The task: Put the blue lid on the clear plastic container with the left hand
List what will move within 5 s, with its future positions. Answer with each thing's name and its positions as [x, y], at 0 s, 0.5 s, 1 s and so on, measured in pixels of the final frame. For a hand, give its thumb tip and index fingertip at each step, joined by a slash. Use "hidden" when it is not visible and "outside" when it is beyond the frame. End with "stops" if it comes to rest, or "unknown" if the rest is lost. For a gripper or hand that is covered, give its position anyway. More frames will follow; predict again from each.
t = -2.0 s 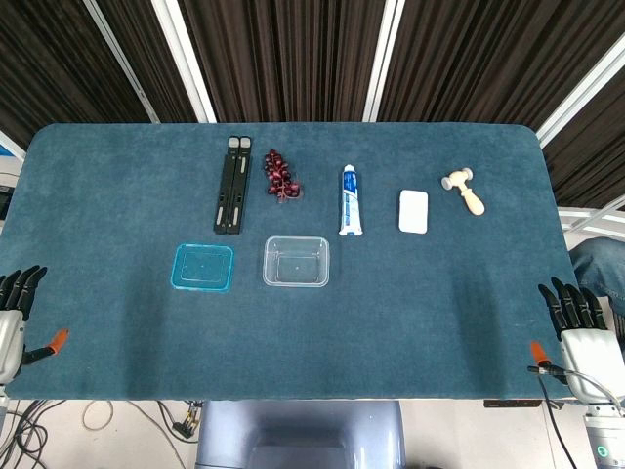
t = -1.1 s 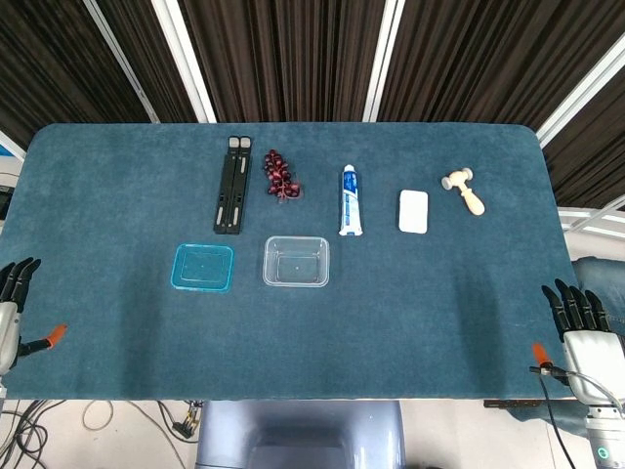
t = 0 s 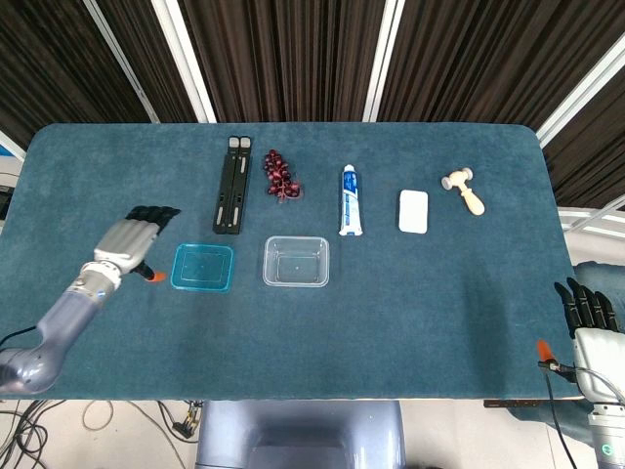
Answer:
left robot hand: [165, 276]/[180, 211] [186, 282]/[205, 224] [192, 289]/[211, 231] [195, 293]/[215, 236] [198, 295]/[220, 240] stops

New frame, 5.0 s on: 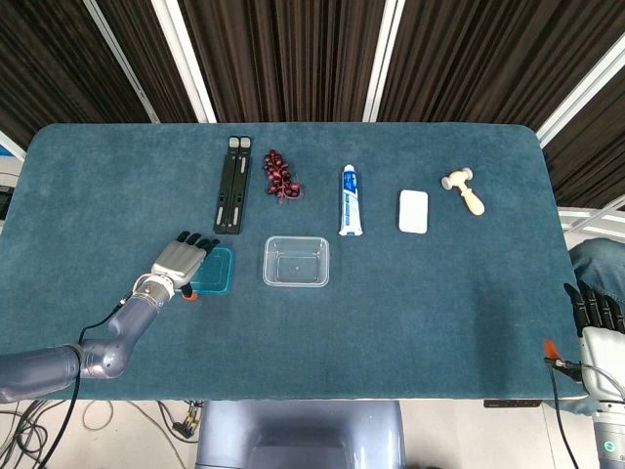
blue plastic lid: [201, 270] [201, 270] [201, 270] [200, 270] [202, 268] [218, 256] [254, 249] [293, 255] [297, 256] stops
left robot hand: [195, 297]/[219, 241] [196, 297]/[219, 241] [196, 296]/[220, 240] [195, 297]/[218, 241] [196, 295]/[219, 238] [211, 284]/[231, 226] [247, 277]/[270, 217] [285, 283]/[307, 223] [290, 284]/[312, 224] stops

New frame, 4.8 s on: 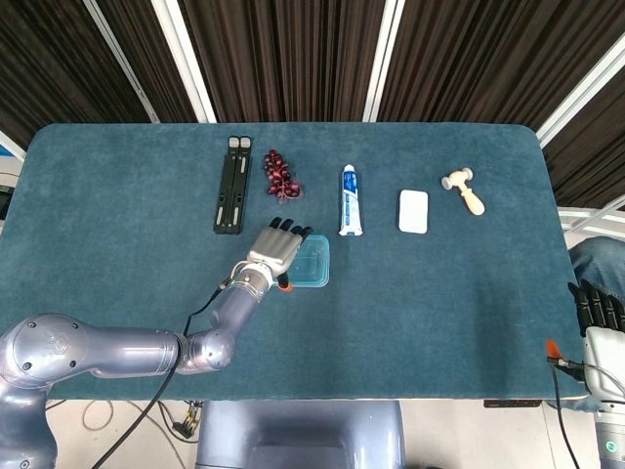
left robot hand: [290, 288]/[311, 229] [290, 287]/[310, 229] [290, 288]/[310, 230] [292, 289]/[311, 231] [292, 289]/[311, 232] [292, 288]/[311, 231] [293, 288]/[311, 231] [292, 288]/[311, 231] [290, 289]/[311, 230] [289, 287]/[312, 227] [300, 271]/[324, 224]

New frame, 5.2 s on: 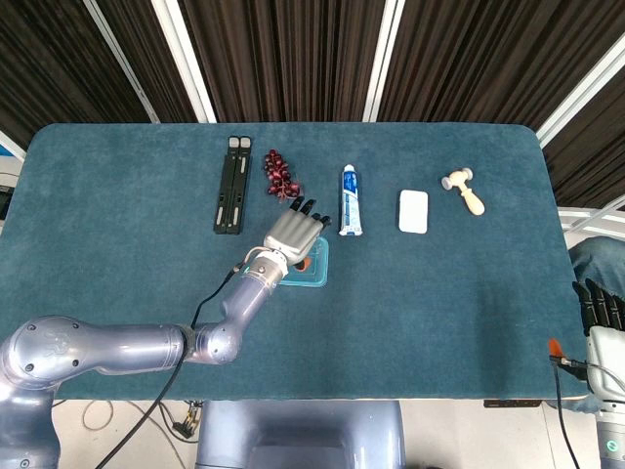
left robot hand: [309, 261]/[330, 223] [321, 247]/[325, 243] [322, 245]/[324, 241] [320, 244]/[321, 241] [322, 247]/[323, 244] [321, 249]/[325, 245] [321, 249]/[325, 245] [320, 266]/[325, 259] [313, 278]/[319, 271] [317, 283]/[322, 276] [322, 287]/[328, 279]

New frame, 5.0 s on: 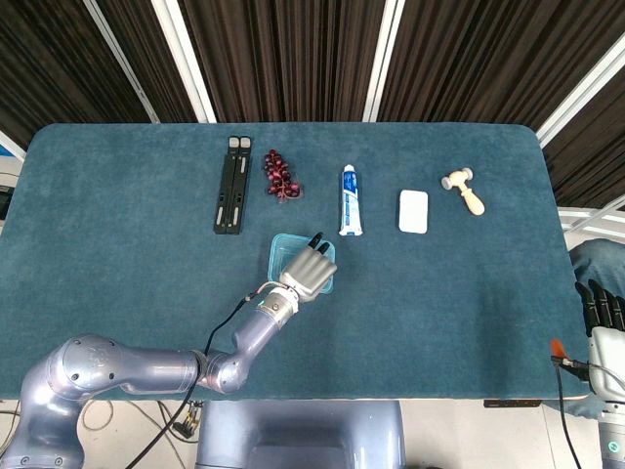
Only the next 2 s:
left robot hand: [322, 287]/[328, 279] [320, 287]/[325, 279] [319, 275]/[330, 263] [253, 268]/[269, 225] [175, 283]/[183, 230]

